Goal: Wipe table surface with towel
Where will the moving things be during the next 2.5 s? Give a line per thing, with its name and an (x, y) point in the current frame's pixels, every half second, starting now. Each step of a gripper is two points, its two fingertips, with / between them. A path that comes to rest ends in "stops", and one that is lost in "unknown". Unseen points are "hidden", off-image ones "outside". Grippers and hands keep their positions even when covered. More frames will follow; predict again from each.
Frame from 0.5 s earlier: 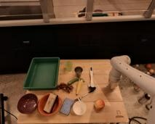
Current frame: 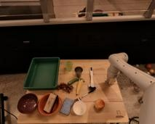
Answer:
robot's right gripper: (109, 83)/(109, 83) (102, 83)/(102, 82) (101, 88)/(101, 87) (107, 91)/(107, 90) (110, 89)/(109, 88) (109, 84)/(108, 84)

